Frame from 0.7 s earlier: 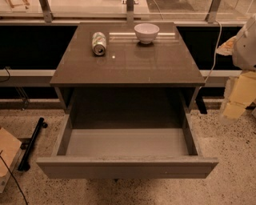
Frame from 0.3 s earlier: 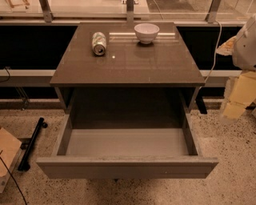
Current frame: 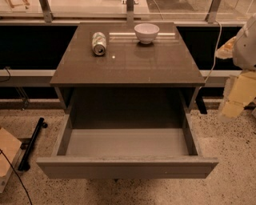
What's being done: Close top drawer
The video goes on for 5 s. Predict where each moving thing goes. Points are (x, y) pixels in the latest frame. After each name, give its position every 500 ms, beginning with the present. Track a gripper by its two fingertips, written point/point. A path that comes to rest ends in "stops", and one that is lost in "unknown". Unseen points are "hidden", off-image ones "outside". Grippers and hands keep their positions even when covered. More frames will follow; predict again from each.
gray top drawer: (127, 131) (127, 131) (127, 131) (127, 131) (127, 131) (127, 131) (127, 131) (127, 130) (127, 127) (127, 122) (127, 119)
robot gripper: (216, 54)/(224, 119) (209, 85)/(214, 114) (205, 108)/(209, 122) (202, 126)/(206, 136) (200, 144)/(203, 151) (197, 153)/(200, 159) (194, 161)/(197, 166) (192, 166)/(194, 171) (189, 163)/(191, 167) (186, 159)/(187, 163) (184, 156)/(185, 160)

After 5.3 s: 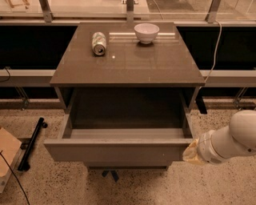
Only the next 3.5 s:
gray top drawer: (127, 119) (127, 116) (127, 111) (127, 108) (126, 105) (126, 102) (126, 101) (126, 99)
robot gripper: (183, 155)/(184, 159) (177, 149)/(178, 153) (176, 145)/(177, 148) (173, 137)/(174, 140) (171, 129)/(171, 133) (170, 124)/(170, 128) (170, 122)/(168, 128) (169, 119)/(167, 127)

